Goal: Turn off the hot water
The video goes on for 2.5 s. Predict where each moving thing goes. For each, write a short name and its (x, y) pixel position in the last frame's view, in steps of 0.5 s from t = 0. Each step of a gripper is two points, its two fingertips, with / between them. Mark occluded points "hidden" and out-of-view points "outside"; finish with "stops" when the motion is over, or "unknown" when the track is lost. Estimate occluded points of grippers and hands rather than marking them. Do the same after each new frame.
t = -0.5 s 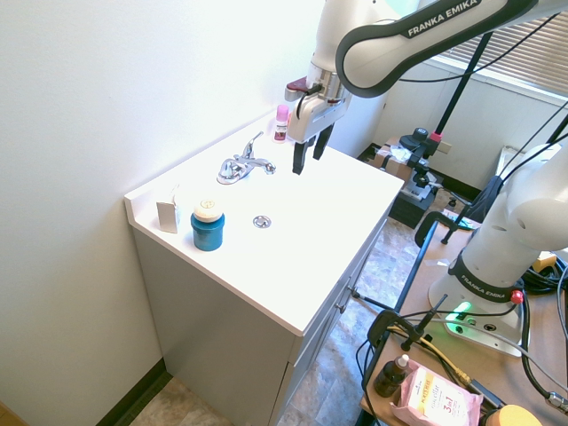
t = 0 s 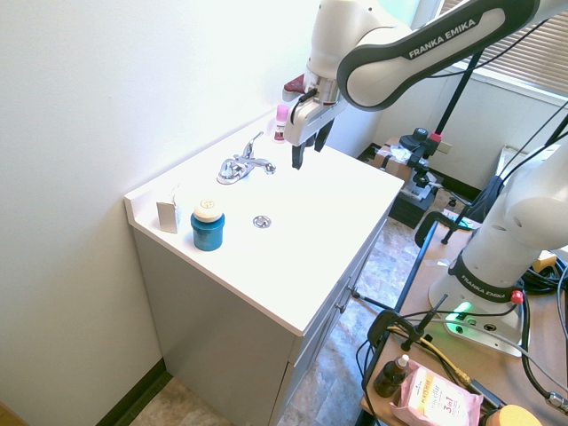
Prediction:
robot gripper: (297, 169)/(317, 151) (272, 165)/(296, 148) (257, 163)/(282, 146) (246, 165)/(272, 148) (234, 170)/(260, 154) (225, 175)/(250, 158)

